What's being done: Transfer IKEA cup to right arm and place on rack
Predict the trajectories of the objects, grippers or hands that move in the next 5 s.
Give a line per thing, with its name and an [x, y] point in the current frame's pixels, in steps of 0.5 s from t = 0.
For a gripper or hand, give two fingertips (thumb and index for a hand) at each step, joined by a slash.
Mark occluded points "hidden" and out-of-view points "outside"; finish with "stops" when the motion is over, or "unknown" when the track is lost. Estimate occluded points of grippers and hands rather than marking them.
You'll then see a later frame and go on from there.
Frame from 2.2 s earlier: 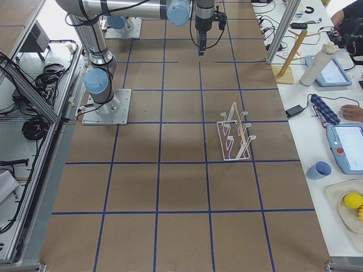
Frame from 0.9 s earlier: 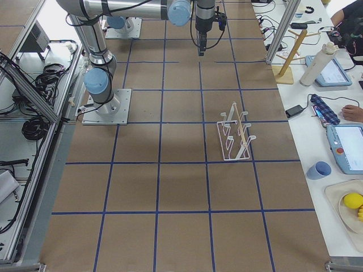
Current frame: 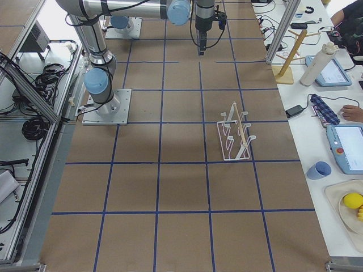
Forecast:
folded blue plaid umbrella: [324, 109] [323, 106] [322, 103] [321, 100] [325, 100] [329, 101] [333, 101] [336, 102] [329, 106] [323, 110] [322, 110]
human hand: [345, 107]/[340, 109] [344, 107]/[337, 109] [343, 107]/[334, 109] [342, 106]/[332, 109] [343, 106]/[334, 112] [345, 104]/[334, 108] [345, 106]/[335, 109] [344, 108]/[336, 109] [340, 110]/[332, 111] [337, 113]/[329, 112] [345, 106]/[340, 107]
robot's left gripper: outside outside outside outside outside outside/[190, 0] outside/[190, 2] outside/[190, 3] [191, 1]/[190, 2] outside outside

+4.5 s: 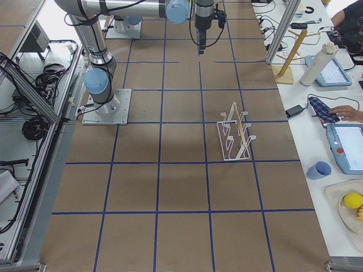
human hand: [337, 113]/[328, 112] [345, 106]/[340, 107] [351, 101]/[348, 105] [351, 102]/[347, 106] stops
robot's left gripper: outside outside outside outside [191, 6]/[191, 5] [191, 9]/[191, 9] stops
robot's right gripper: [200, 43]/[201, 54] [201, 42]/[201, 53] [200, 42]/[201, 54] [200, 42]/[201, 54] [201, 38]/[199, 53] [203, 19]/[197, 37] [207, 4]/[201, 22] [204, 2]/[196, 19] [199, 2]/[190, 18] outside/[188, 16] outside/[188, 14]

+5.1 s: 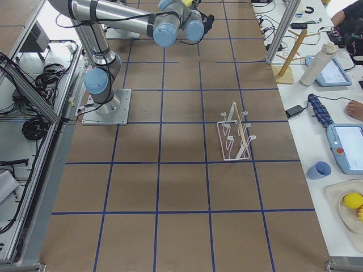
yellow cup: [187, 2] [187, 1] [187, 1] [187, 1] [190, 3] hidden hidden [211, 79] [217, 92] [223, 105] [225, 114]
robot's left gripper: [191, 10]/[191, 9] [191, 10]/[191, 9] [191, 10]/[191, 9] [191, 12]/[191, 6] [192, 15]/outside [193, 16]/[193, 0] [195, 17]/[198, 6] [200, 11]/[202, 13] outside outside outside
robot's right gripper: outside/[188, 14] outside/[188, 12] [194, 0]/[188, 12] [193, 2]/[187, 13] [194, 4]/[189, 15] [197, 17]/[192, 29] [203, 47]/[200, 58] [217, 73]/[217, 83] [223, 92]/[225, 101] [224, 99]/[225, 108] [227, 101]/[229, 112]

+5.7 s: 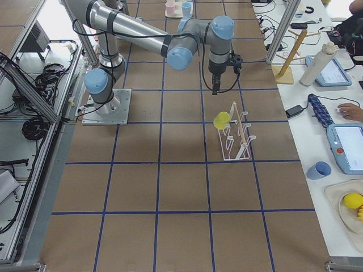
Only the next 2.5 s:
human hand: [345, 105]/[337, 107] [341, 108]/[332, 110] [335, 106]/[327, 110] [342, 106]/[333, 105] [344, 104]/[329, 107] [347, 101]/[326, 109]
robot's right gripper: [214, 80]/[215, 94] [205, 56]/[202, 68] [197, 43]/[194, 54] stops

